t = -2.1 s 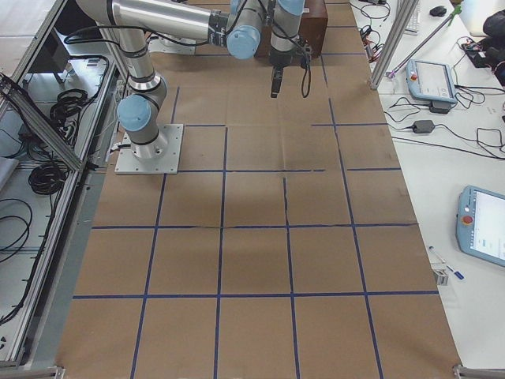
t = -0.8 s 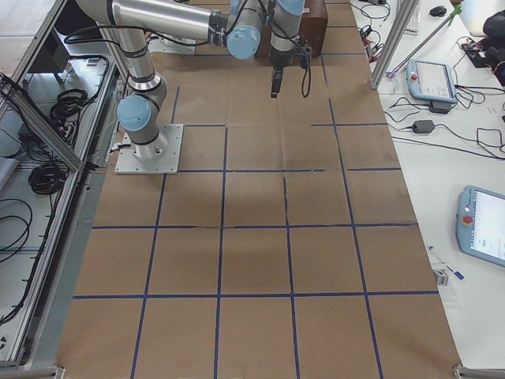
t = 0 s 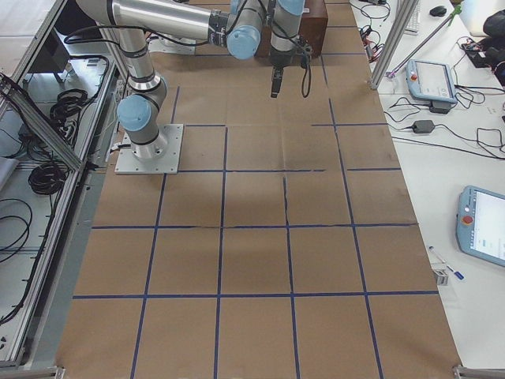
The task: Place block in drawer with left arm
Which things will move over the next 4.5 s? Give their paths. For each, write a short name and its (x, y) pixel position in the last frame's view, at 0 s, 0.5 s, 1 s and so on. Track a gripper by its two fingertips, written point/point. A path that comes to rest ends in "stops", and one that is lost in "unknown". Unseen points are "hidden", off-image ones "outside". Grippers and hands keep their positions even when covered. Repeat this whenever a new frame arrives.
robot's left gripper: outside outside outside outside/(273, 6) outside/(268, 8) stops

